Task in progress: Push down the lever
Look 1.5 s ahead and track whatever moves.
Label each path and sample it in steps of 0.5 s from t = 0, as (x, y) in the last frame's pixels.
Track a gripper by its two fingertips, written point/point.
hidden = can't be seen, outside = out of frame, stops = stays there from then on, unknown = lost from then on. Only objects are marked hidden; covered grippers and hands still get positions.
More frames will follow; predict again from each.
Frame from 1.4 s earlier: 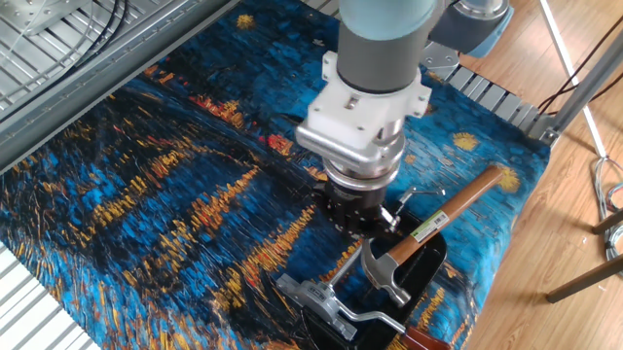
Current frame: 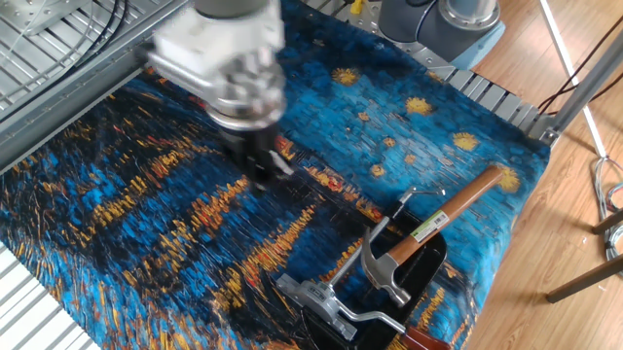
black robot gripper: (256, 186)/(265, 188) (192, 164)/(201, 164) (193, 158)/(202, 158) (197, 154)/(205, 153)

